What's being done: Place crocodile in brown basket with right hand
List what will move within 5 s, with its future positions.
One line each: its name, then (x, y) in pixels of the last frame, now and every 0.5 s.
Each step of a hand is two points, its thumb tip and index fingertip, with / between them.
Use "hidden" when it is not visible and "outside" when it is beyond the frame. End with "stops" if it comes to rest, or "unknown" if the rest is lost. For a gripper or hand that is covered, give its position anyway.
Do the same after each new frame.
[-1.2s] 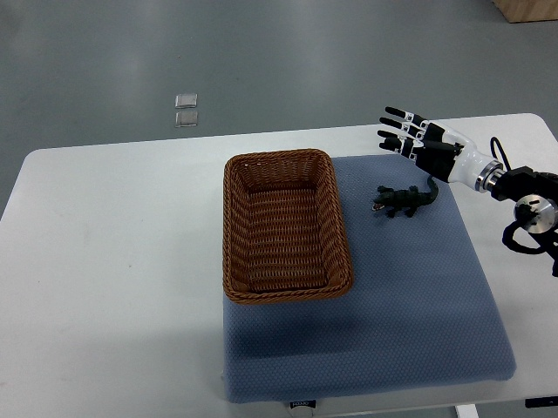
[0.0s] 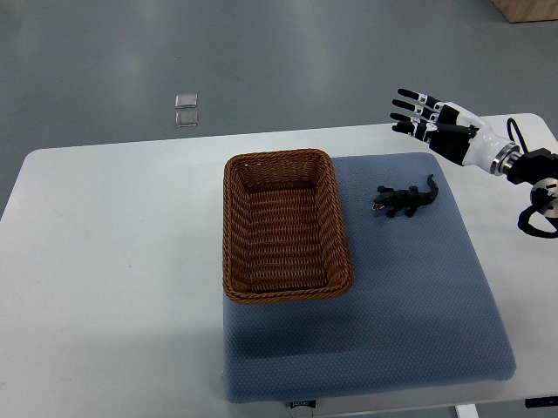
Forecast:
white and black robot hand: (416, 109)/(398, 91) (394, 132)/(384, 90) (390, 168)/(366, 113) (400, 185)/(363, 137) (412, 197)/(363, 160) (424, 208)/(364, 183) (417, 211)/(361, 191) (418, 211)/(363, 193) (420, 210)/(371, 196) (422, 209)/(377, 196) (423, 205)/(377, 193)

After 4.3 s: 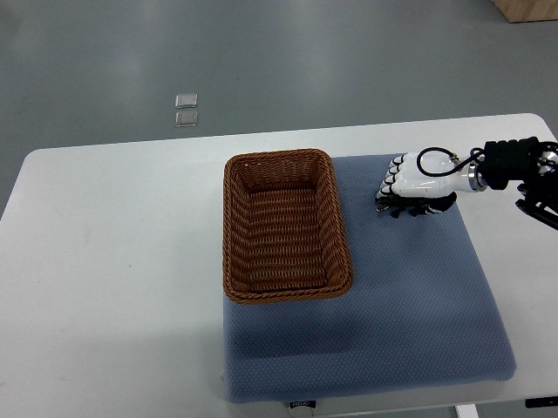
dark green toy crocodile: (408, 199) (408, 196) (409, 192) (405, 165) (368, 151) (304, 182) (280, 205) (282, 222) stops
white and black robot hand: (422, 210)/(377, 198) (422, 207)/(377, 194) (423, 204)/(377, 191) (419, 179)/(374, 162) (384, 164)/(337, 148) (322, 190)/(272, 180) (300, 211)/(245, 203) (312, 198)/(249, 173) (322, 186)/(271, 132) (363, 126)/(353, 68) (410, 114)/(399, 86)

